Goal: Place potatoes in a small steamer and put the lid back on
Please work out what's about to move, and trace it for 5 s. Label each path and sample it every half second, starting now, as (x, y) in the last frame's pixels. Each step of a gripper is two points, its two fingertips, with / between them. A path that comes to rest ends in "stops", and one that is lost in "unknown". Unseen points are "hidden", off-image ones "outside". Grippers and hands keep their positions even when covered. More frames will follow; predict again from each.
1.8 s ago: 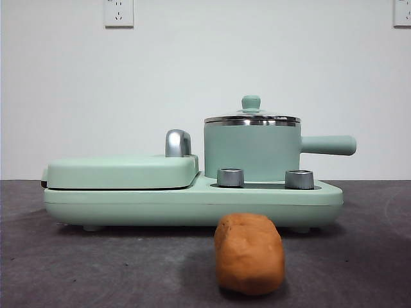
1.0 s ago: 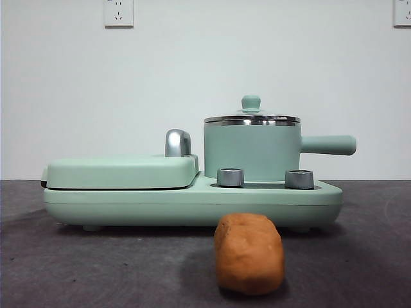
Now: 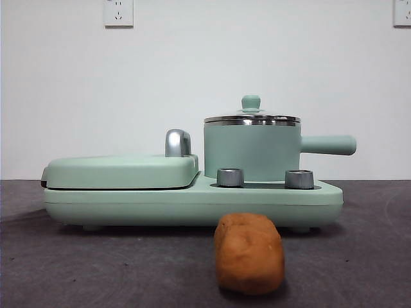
glass lid with green knob: (252, 112) (252, 112) (252, 112) (252, 112) (252, 112) (252, 112) (252, 112) (252, 112) (252, 112) (252, 103) (234, 70)
left gripper: outside (55, 17)/(58, 13) outside (152, 0)/(185, 0) (205, 62)/(245, 38) (230, 92)/(267, 81) (236, 106)/(270, 98) (239, 105)/(267, 99) (242, 106)/(263, 103) (244, 95)/(262, 93) (225, 59)/(245, 56)
right gripper: outside outside (405, 6)/(407, 11) (389, 3)/(392, 7) (383, 1)/(386, 6) (384, 2)/(387, 7) (384, 2)/(387, 7) (384, 2)/(387, 7) (384, 2)/(387, 7) (381, 1)/(390, 10) (346, 0)/(379, 24)

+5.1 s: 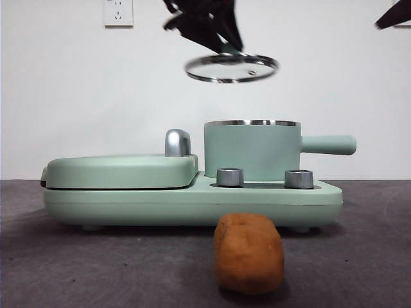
orange-brown potato: (249, 254) (249, 254) (249, 254) (249, 254) (243, 239) (237, 114) (247, 96) hidden hidden hidden hidden
glass lid with green knob: (231, 65) (179, 41) (151, 49) (148, 50) (146, 50) (138, 51) (136, 51) (136, 51) (136, 51) (146, 49) (162, 47)
left gripper: (222, 53)/(241, 51) (169, 26)/(190, 25) (142, 32)/(164, 34) (140, 33)/(161, 35) (138, 34)/(159, 35) (130, 35)/(150, 37) (128, 35)/(148, 37) (128, 35)/(148, 37) (128, 35)/(148, 37) (138, 33)/(159, 34) (153, 29)/(174, 30)
right gripper: (340, 0)/(376, 26) (252, 73)/(317, 115) (214, 189)/(292, 210) (204, 252)/(283, 261) (215, 240)/(265, 232) (217, 116)/(256, 112) (232, 98)/(262, 95) (243, 128)/(264, 126) (238, 134)/(273, 133) (239, 99)/(281, 109) (266, 26)/(311, 41)

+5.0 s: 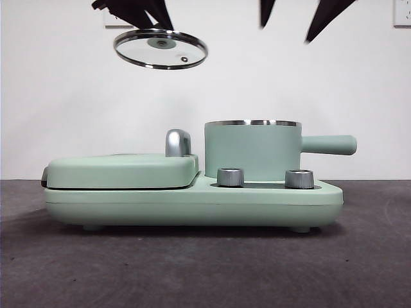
glass lid with green knob: (161, 47) (197, 46) (229, 75) (251, 99) (255, 110) (253, 112) stops
left gripper: (152, 30)/(173, 30) (187, 26)/(209, 26) (220, 60)/(241, 59) (242, 87)/(262, 86) (246, 103)/(265, 101) (245, 106)/(263, 105) (234, 111)/(267, 105) outside outside outside outside
right gripper: (263, 27)/(307, 42) (350, 0)/(394, 2) outside outside outside outside outside outside outside outside outside

